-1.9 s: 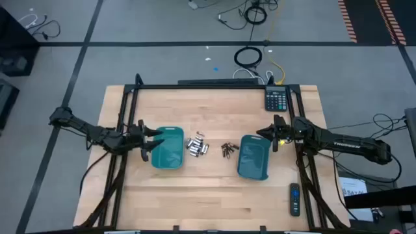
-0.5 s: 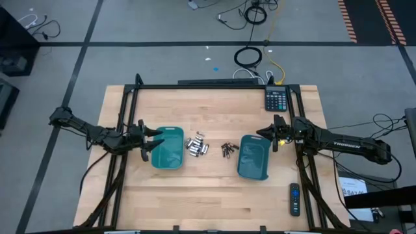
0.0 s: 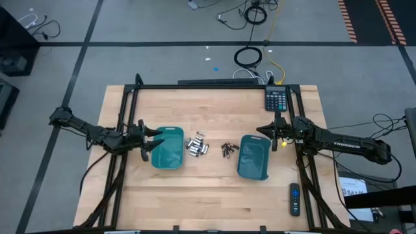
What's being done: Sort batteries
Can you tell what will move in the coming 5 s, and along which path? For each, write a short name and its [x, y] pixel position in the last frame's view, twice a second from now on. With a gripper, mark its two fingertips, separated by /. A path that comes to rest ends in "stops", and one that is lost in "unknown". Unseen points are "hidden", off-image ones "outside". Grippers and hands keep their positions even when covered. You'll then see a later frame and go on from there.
teal plastic tray: [168, 148] [168, 148] [168, 148] [168, 148] [168, 148] [168, 148] [168, 148] [168, 148] [168, 148] [165, 141] [162, 136]
robot's left gripper: [164, 133]/[165, 141] [163, 130]/[165, 138] [162, 128]/[164, 135] [162, 128]/[164, 136] [173, 129]/[177, 137] [175, 129]/[178, 138] [176, 134]/[179, 143] [178, 135]/[181, 144] [173, 148]/[174, 156] [162, 132]/[164, 139] [157, 120]/[158, 127]
robot's right gripper: [256, 129]/[256, 129] [256, 129]/[256, 129] [256, 128]/[256, 128] [257, 122]/[257, 122] [257, 120]/[257, 120] [258, 117]/[258, 117] [259, 115]/[259, 115] [259, 116]/[259, 116] [256, 123]/[256, 123] [255, 126]/[255, 126] [255, 127]/[255, 127]

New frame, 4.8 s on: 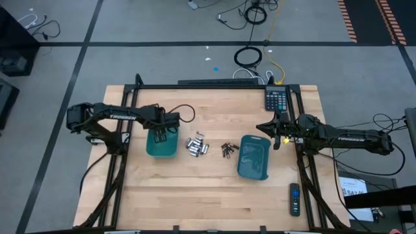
robot's left gripper: [158, 120]/[159, 127] [167, 117]/[169, 125] [197, 134]/[196, 142] [198, 128]/[198, 136] [202, 130]/[201, 136] [201, 132]/[200, 135] [197, 127]/[197, 128] [167, 128]/[168, 132] [182, 127]/[184, 136] [187, 134]/[188, 141] [186, 135]/[187, 140]
robot's right gripper: [255, 126]/[255, 126] [251, 131]/[251, 131] [243, 136]/[243, 136] [240, 144]/[240, 144] [239, 144]/[239, 144] [239, 144]/[239, 144] [240, 144]/[240, 144] [240, 144]/[240, 144] [240, 145]/[240, 145] stops

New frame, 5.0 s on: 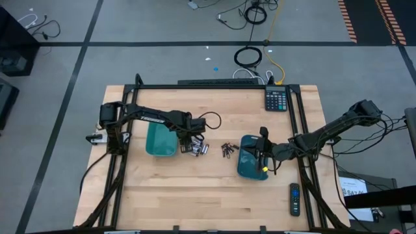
silver battery: [194, 154] [194, 154] [194, 154] [194, 154] [194, 154] [193, 159] [191, 167] [190, 172] [189, 177] [188, 179] hidden
silver battery: [194, 150] [194, 150] [194, 150] [194, 150] [194, 151] [193, 157] [191, 163] [191, 167] [190, 171] [189, 174] hidden
silver battery: [196, 147] [196, 147] [196, 147] [196, 147] [196, 148] [195, 154] [194, 160] [193, 164] [192, 167] stops
silver battery: [197, 144] hidden hidden [197, 144] [198, 146] [199, 151] [200, 155] [199, 158] stops
silver battery: [202, 150] [202, 150] [202, 150] [202, 150] [202, 150] [207, 154] [210, 158] [213, 163] [215, 165] stops
silver battery: [206, 149] [206, 149] [206, 149] [206, 149] [206, 149] [218, 153] [222, 155] stops
robot's left gripper: [186, 135]/[187, 140] [184, 140]/[185, 145] [185, 143]/[185, 151] [187, 141]/[187, 150] [185, 141]/[185, 146] [183, 138]/[182, 140] [186, 137]/[186, 139] [189, 132]/[189, 133] [165, 137]/[166, 140] [174, 137]/[175, 146] [186, 168]/[185, 177]

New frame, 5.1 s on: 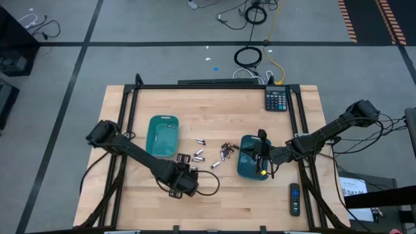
robot's left gripper: [188, 170]/[186, 178] [189, 175]/[188, 182] [191, 176]/[189, 183] [191, 175]/[189, 182] [190, 178]/[189, 179] [189, 171]/[189, 171] [170, 149]/[170, 150] [162, 138]/[163, 146] [188, 163]/[187, 171] [189, 170]/[188, 178] [189, 174]/[188, 176]

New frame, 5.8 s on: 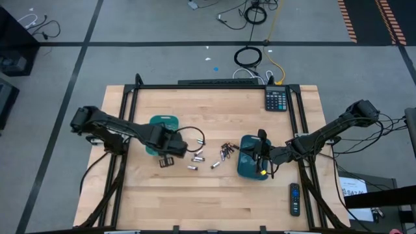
silver battery: [192, 168] [192, 168] hidden hidden hidden hidden hidden hidden hidden hidden [162, 127]
robot's left gripper: [166, 144]/[167, 146] [180, 146]/[182, 156] [192, 162]/[191, 170] [192, 166]/[192, 170] [193, 161]/[192, 163] [176, 143]/[177, 145] [164, 140]/[164, 142] [164, 142]/[164, 144] [162, 136]/[163, 141] [188, 137]/[189, 144] [194, 146]/[194, 154]
robot's right gripper: [239, 150]/[239, 150] [240, 150]/[240, 150] [240, 150]/[240, 150] [240, 150]/[240, 150] [240, 150]/[240, 150] [240, 150]/[240, 150] [240, 150]/[240, 150] [240, 150]/[240, 150] [240, 150]/[240, 150] [237, 149]/[237, 149] [223, 141]/[223, 139]

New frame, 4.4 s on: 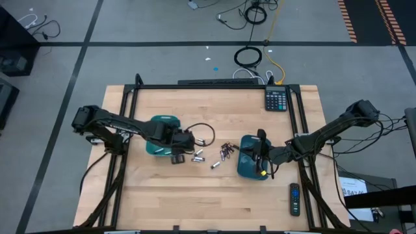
robot's left gripper: [183, 138]/[184, 146] [196, 145]/[196, 153] [190, 143]/[190, 151] [189, 142]/[189, 150] [188, 142]/[188, 150] [188, 143]/[188, 150] [187, 143]/[187, 150] [186, 143]/[186, 150] [189, 143]/[189, 151] [191, 144]/[191, 152] [195, 137]/[196, 145]
robot's right gripper: [239, 150]/[239, 150] [224, 140]/[224, 138] [230, 142]/[230, 140] [228, 144]/[228, 142] [228, 141]/[227, 138] [224, 144]/[222, 140] [223, 143]/[221, 140] [224, 139]/[224, 138] [240, 135]/[240, 135] [249, 156]/[249, 152] [237, 149]/[238, 145]

